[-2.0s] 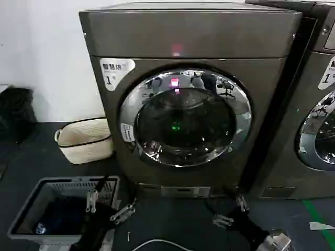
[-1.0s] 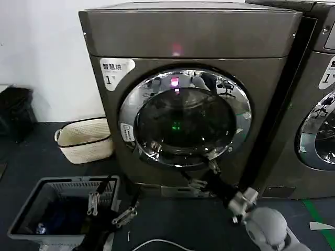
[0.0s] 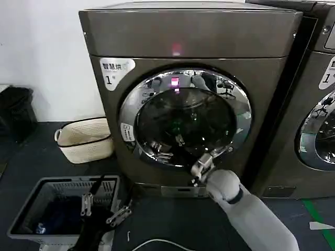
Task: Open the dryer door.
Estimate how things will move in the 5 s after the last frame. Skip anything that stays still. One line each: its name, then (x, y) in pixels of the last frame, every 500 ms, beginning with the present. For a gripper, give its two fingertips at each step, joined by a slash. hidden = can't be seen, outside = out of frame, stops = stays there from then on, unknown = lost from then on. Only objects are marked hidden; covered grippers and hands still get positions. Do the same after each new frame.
round chrome-rimmed dryer door: (185, 118) (185, 118) (185, 118) (185, 118) (185, 118) (183, 119) (181, 122) (180, 130) (182, 140) (188, 149) (190, 150)
left gripper: (104, 175)/(132, 187) (103, 175)/(132, 188) (101, 175)/(130, 189) (100, 175)/(129, 189) (100, 176)/(129, 190) (99, 176)/(128, 190) (86, 176)/(116, 187) (61, 166)/(91, 175) (49, 155)/(79, 163) (68, 150)/(93, 159) (98, 144)/(119, 158)
right gripper: (146, 146)/(167, 130) (139, 143)/(159, 126) (129, 144)/(150, 126) (122, 145)/(142, 126) (118, 147)/(136, 128) (114, 151)/(133, 130) (114, 163)/(131, 138) (122, 186)/(130, 152) (137, 213)/(136, 172) (165, 223)/(159, 181) (208, 205)/(209, 168)

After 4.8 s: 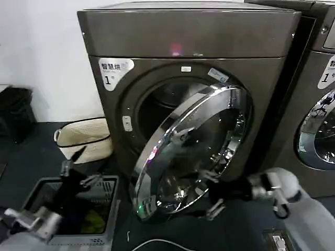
round chrome-rimmed dryer door: (190, 150) (190, 150) (204, 164) (249, 178) (288, 179) (301, 172) (309, 163) (311, 153) stops
left gripper: (86, 146)/(108, 159) (116, 141)/(136, 155) (154, 147)/(178, 166) (185, 149)/(204, 170) (222, 150)/(240, 174) (250, 153)/(270, 178) (275, 155)/(297, 181) (274, 160)/(293, 187) (237, 169)/(253, 197) (185, 178)/(197, 206) (132, 185)/(132, 210)
right gripper: (186, 214)/(179, 177) (241, 192)/(255, 154) outside outside outside outside outside outside outside outside outside

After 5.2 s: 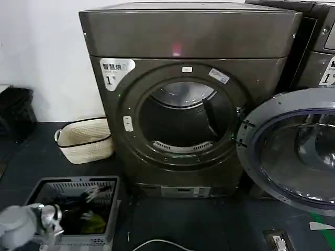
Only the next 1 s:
left gripper: (111, 187)/(106, 210) (90, 203)/(87, 216) (86, 205)/(82, 218)

